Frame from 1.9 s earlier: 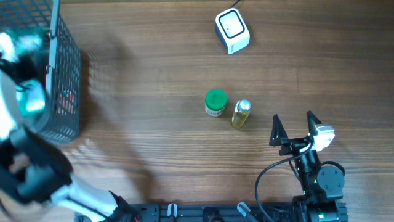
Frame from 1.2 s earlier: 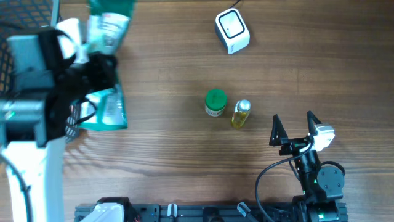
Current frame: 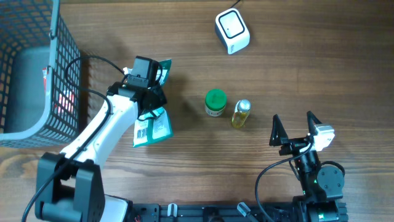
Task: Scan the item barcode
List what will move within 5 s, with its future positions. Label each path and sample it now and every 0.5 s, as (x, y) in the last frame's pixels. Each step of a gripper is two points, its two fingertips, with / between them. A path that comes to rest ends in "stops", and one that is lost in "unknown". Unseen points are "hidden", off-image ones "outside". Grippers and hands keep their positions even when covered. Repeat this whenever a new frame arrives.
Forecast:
green 3M glove package: (153, 104) (158, 107) (158, 107) (164, 111) stops
pale mint packet: (147, 112) (152, 116) (152, 116) (158, 120) stops
robot's left gripper: (152, 100)/(155, 99) (159, 104)/(161, 103) (158, 105)/(163, 103) (156, 108)/(179, 101) (154, 109)/(181, 101) (137, 68)/(169, 64) outside/(10, 5) outside/(32, 51) (16, 88)/(48, 73) (46, 102)/(72, 90) (49, 101)/(67, 93)

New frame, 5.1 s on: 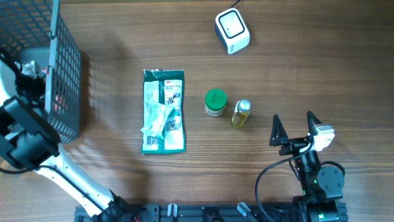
small pink tissue pack: (60, 101) (59, 101) (59, 101) (59, 101) (59, 96) (58, 91) (58, 91) (58, 91) (57, 91) (56, 91) (53, 90)
robot's left gripper: (46, 103)/(65, 93) (47, 106)/(70, 90) (46, 103)/(63, 89) (59, 104)/(65, 99) (61, 89)/(64, 87) (59, 81)/(63, 80) (58, 81)/(62, 80) (57, 83)/(61, 82) (48, 86)/(64, 82) (47, 92)/(73, 85) (54, 90)/(54, 90)

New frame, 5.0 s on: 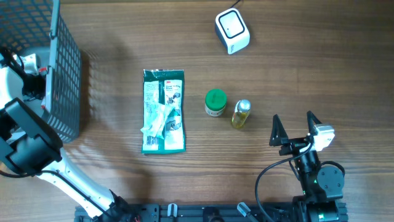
red stick sachet: (44, 88) (70, 74) (96, 61) (151, 91) hidden (184, 128) (184, 127) (185, 126) (185, 126) hidden (183, 125)
small pink tissue pack: (53, 90) (79, 79) (105, 68) (160, 104) (173, 131) (178, 136) (177, 142) (177, 146) hidden hidden (180, 139)
robot's left gripper: (54, 90)/(54, 90) (32, 63)/(33, 62) (89, 54)/(90, 54) (171, 101)/(171, 101) (185, 120)/(186, 120) (170, 119)/(192, 119) (130, 90)/(150, 86) (159, 136)/(163, 136) (182, 159)/(182, 159) (189, 154)/(190, 154) (191, 133)/(193, 133)

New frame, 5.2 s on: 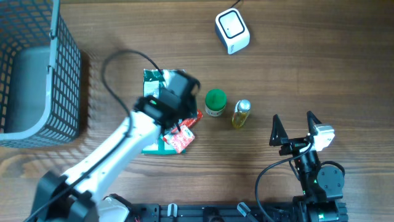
robot's left gripper: (185, 106)/(187, 106) (125, 89)/(154, 79) stops
robot's right gripper: (276, 116)/(307, 112) (276, 116)/(307, 113) (276, 116)/(307, 113) (276, 116)/(307, 113) (276, 116)/(307, 113) (276, 115)/(302, 114) (277, 130)/(303, 125) (271, 121)/(299, 127) (260, 114)/(285, 126) (232, 109)/(260, 114) (234, 113)/(254, 116)

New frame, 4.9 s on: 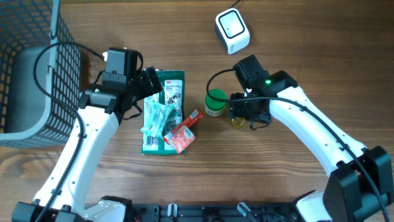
yellow bottle with silver cap: (241, 114) (241, 114) (241, 114) (241, 114) (241, 117) (225, 127) (211, 151) (212, 151) (212, 148) (218, 136) (233, 110)
robot's right gripper: (233, 113)/(255, 116) (232, 108)/(250, 111) (236, 108)/(247, 110) (236, 108)/(248, 110) (247, 106)/(259, 108) (231, 125)/(237, 124) (224, 142)/(226, 139) (224, 143)/(226, 140) (224, 143)/(226, 141) (225, 129)/(230, 128) (236, 110)/(245, 110)

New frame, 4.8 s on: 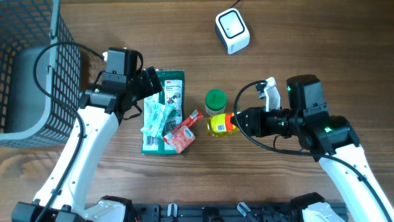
yellow bottle with silver cap: (228, 123) (241, 90) (248, 52) (244, 19) (241, 26) (238, 27) (259, 27) (284, 78) (291, 97) stops
robot's right gripper: (233, 119)/(241, 118) (244, 69)/(255, 69) (254, 52)/(267, 50) (233, 19)/(242, 12) (227, 30)/(234, 24) (224, 31)/(231, 25) (238, 27)/(245, 20) (280, 75)/(294, 74) (286, 90)/(299, 91) (292, 87)/(303, 89) (287, 87)/(307, 91)

